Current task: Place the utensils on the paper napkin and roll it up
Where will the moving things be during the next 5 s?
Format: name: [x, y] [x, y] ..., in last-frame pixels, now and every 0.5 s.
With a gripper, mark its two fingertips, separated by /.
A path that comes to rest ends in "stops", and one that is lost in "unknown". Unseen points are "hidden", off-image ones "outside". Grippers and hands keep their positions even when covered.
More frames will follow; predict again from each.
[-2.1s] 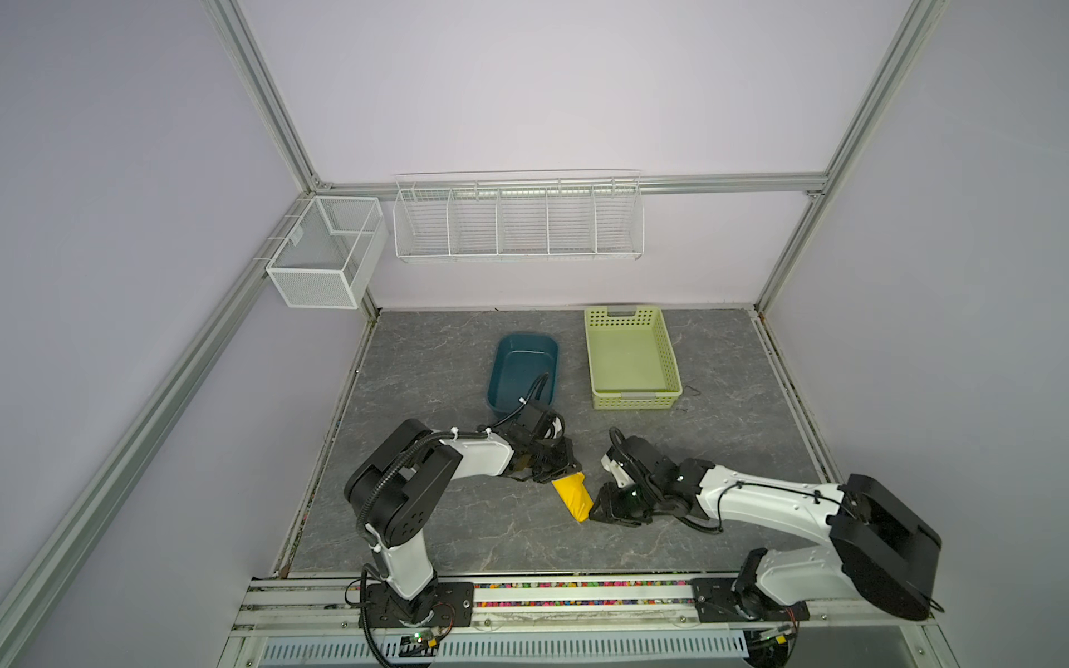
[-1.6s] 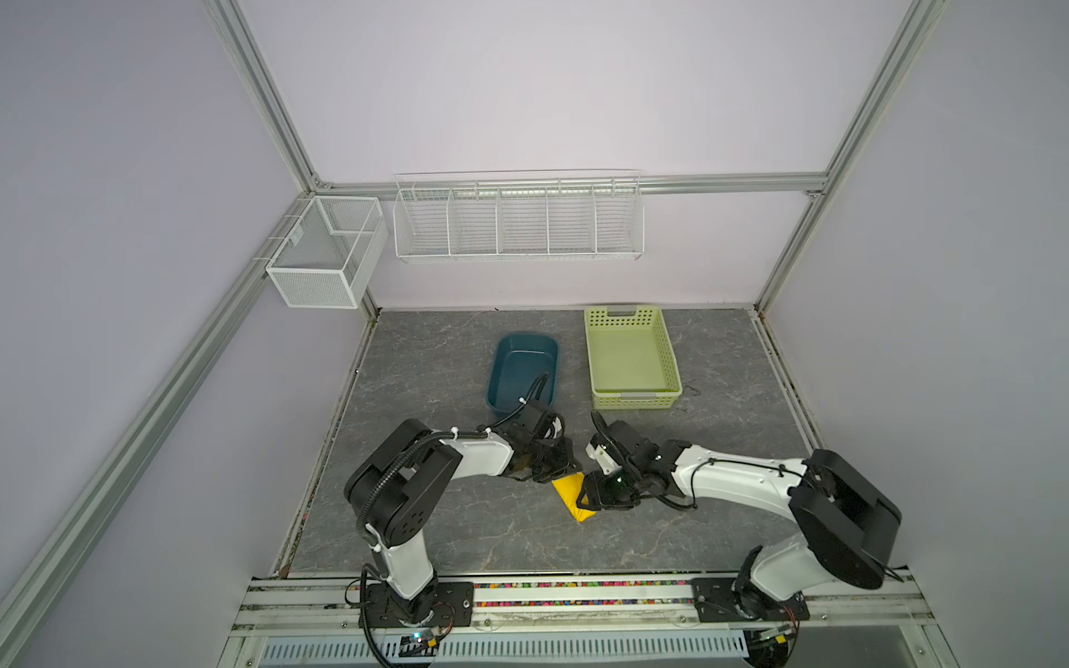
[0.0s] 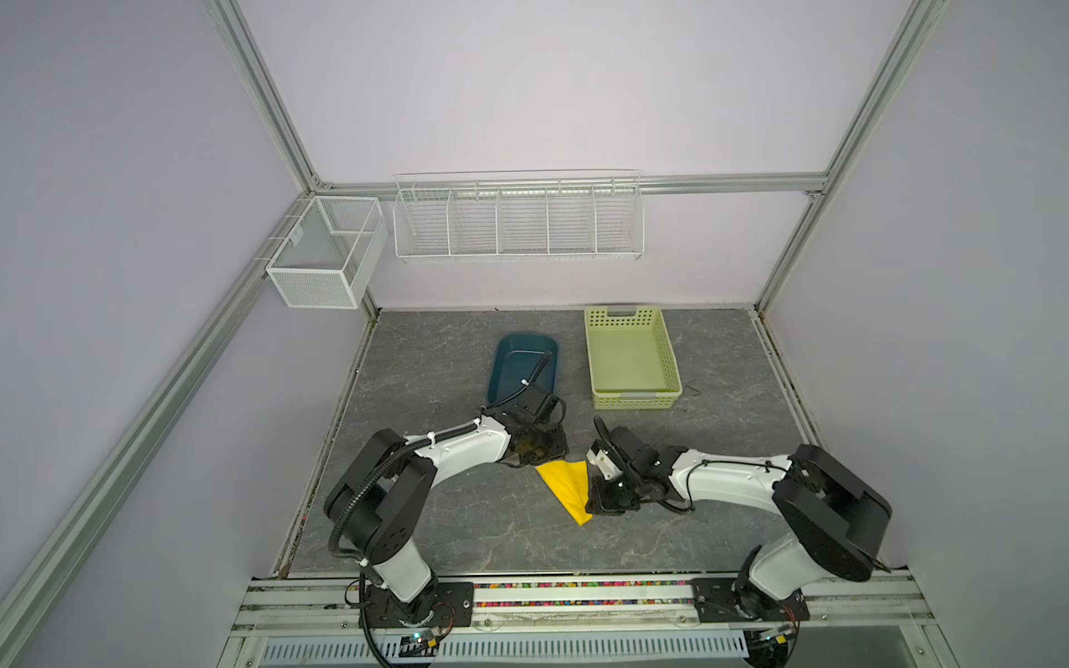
left gripper: [563, 456]/[553, 461] [561, 459]/[551, 464] [560, 459]/[550, 464] [560, 448]/[550, 453] [563, 470]/[556, 474] [567, 479]/[562, 483] [570, 478]/[565, 483] [572, 478]/[567, 483] [573, 478]/[568, 483] [577, 452]/[567, 457] [575, 455]/[565, 460]

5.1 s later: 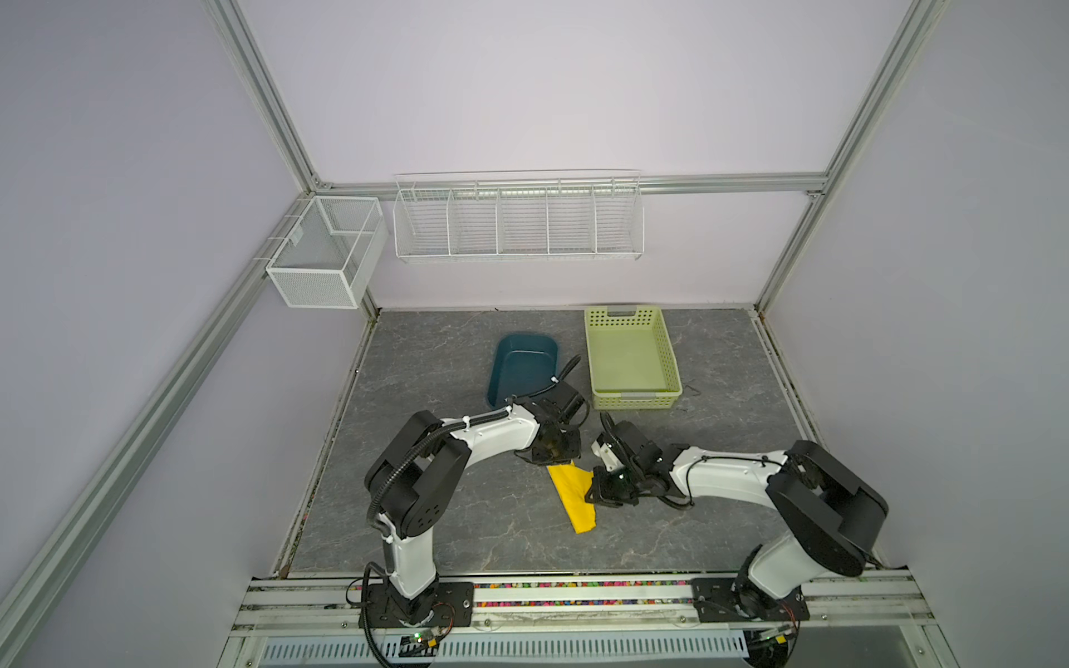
yellow paper napkin with utensils: [571, 489] [574, 488] [575, 488] [575, 486] [574, 483] [573, 479] [573, 476] [575, 474] [574, 457] [571, 430] [576, 400]
left gripper: [575, 458]/[565, 463] [575, 459]/[565, 464] [576, 457]/[566, 462] [573, 442]/[563, 447] [570, 459]/[563, 464] [573, 470]/[568, 474] [576, 473]/[571, 476] [576, 473]/[571, 476] [573, 457]/[569, 461] [568, 431]/[564, 436] [571, 404]/[567, 409]
right gripper: [585, 499]/[590, 493] [590, 498]/[594, 493] [591, 498]/[595, 493] [589, 496]/[593, 491] [586, 494]/[591, 490] [584, 492]/[589, 488] [583, 491]/[588, 488] [581, 490]/[586, 486] [587, 481]/[592, 477] [600, 467]/[604, 463] [607, 448]/[612, 440]

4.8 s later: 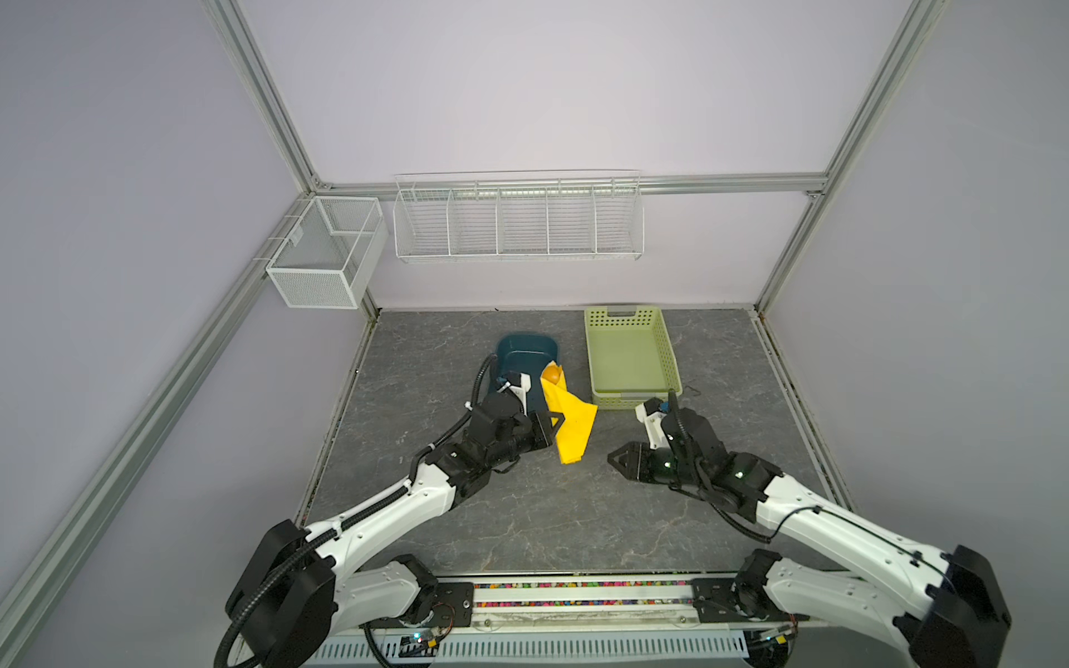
yellow paper napkin with utensils: [570, 414] [586, 378] [595, 358] [597, 354] [595, 355] [597, 357] [593, 363] [589, 369] stops
left gripper: [565, 416]/[561, 421] [580, 385]/[576, 390] [589, 369]/[584, 374] [591, 366]/[586, 372] [591, 367]/[586, 372] stops
right gripper: [608, 459]/[611, 454] [605, 432]/[614, 419] [598, 417]/[613, 401] [591, 413]/[606, 403] [591, 410]/[599, 410] [592, 412]/[599, 413] [591, 420]/[598, 419] [590, 426]/[596, 424] [603, 414]/[610, 409] [620, 394]/[625, 394] [626, 388]/[631, 388]

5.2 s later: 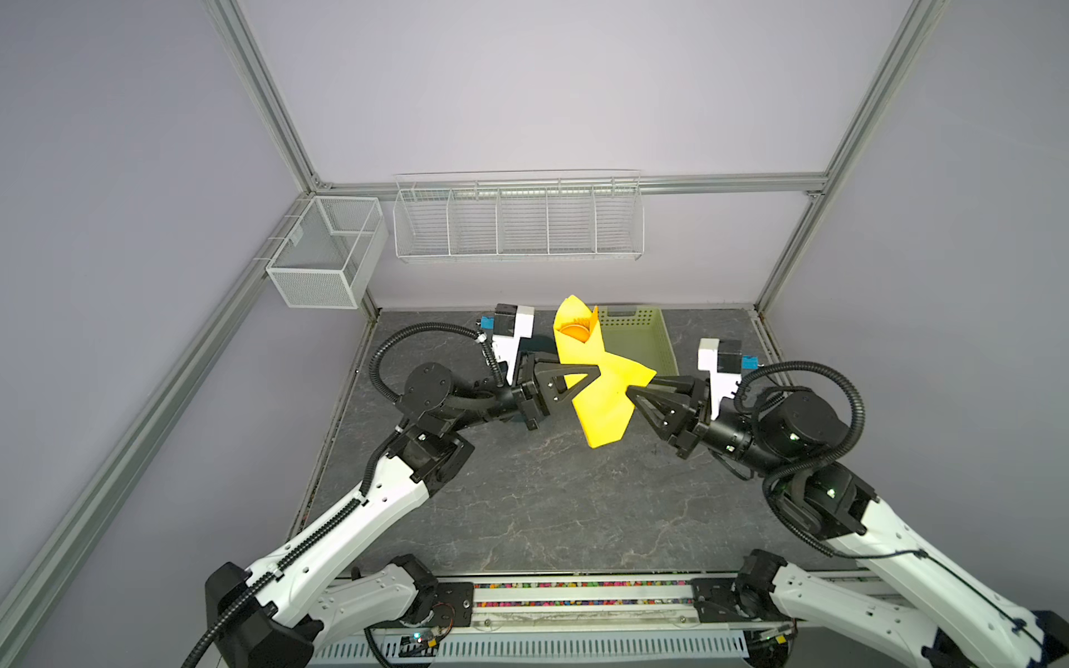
right gripper: [626, 389]/[631, 389] [638, 407]/[648, 384] [614, 406]/[621, 381] [611, 404]/[619, 382] [610, 404]/[616, 384] [605, 414]/[612, 397] [618, 420]/[623, 402] [637, 415]/[642, 397] [653, 406]/[659, 383] [615, 394]/[618, 374] [608, 391]/[616, 372]

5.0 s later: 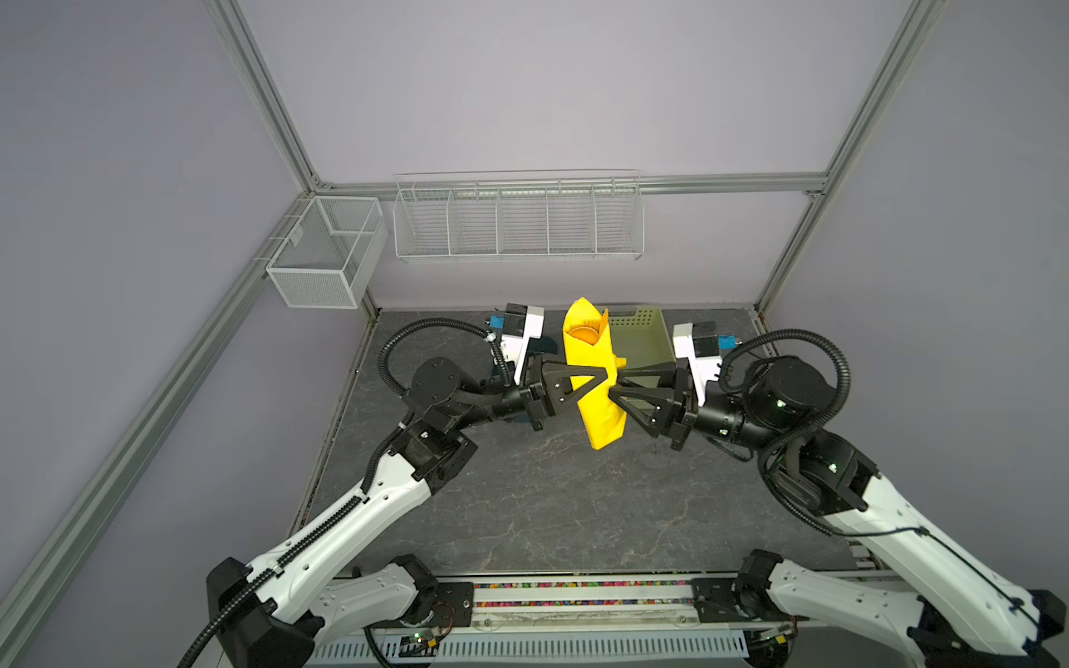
left gripper: [606, 372]/[600, 377] [608, 372]/[601, 377] [608, 374]/[601, 379] [607, 374]/[600, 379] [607, 378]/[599, 382] [624, 396]/[614, 395] [625, 394]/[615, 395] [622, 387]/[613, 390] [611, 376]/[604, 380] stops
right gripper: [608, 391]/[616, 372] [601, 402]/[613, 382] [595, 411]/[609, 391] [591, 415]/[608, 396] [590, 411]/[607, 398] [591, 412]/[608, 399] [599, 418]/[615, 403] [603, 423]/[618, 405] [618, 435]/[623, 410] [617, 432]/[621, 412] [616, 424]/[621, 414]

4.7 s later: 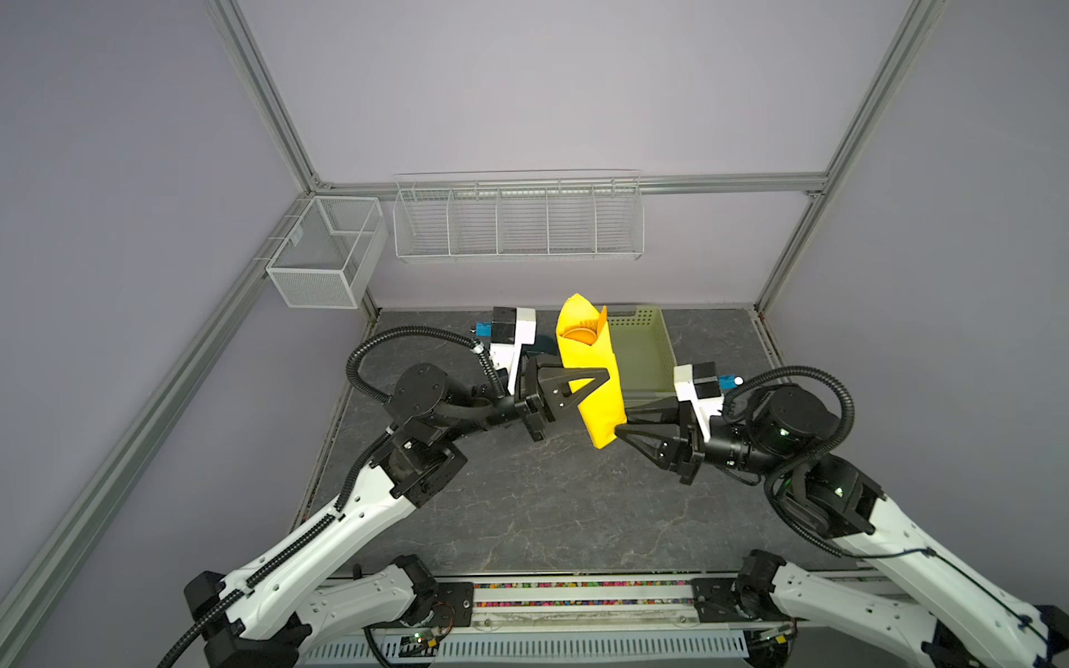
yellow paper napkin with utensils: [591, 371] [590, 369] [590, 371] [591, 372] [602, 347] [612, 322] [612, 333] [602, 352] [604, 357] stops
left gripper: [610, 372]/[601, 377] [606, 371]/[600, 376] [606, 373]/[599, 377] [608, 377]/[601, 381] [576, 381]/[562, 376] [541, 387]/[521, 375] [532, 392]/[512, 378] [523, 395]/[504, 381] stops
right gripper: [615, 429]/[620, 412] [616, 421]/[621, 416] [613, 425]/[618, 411] [608, 416]/[615, 412] [617, 388]/[622, 387] [622, 354]/[627, 355] [615, 351]/[620, 351] [605, 364]/[610, 363] [607, 369]/[612, 367] stops

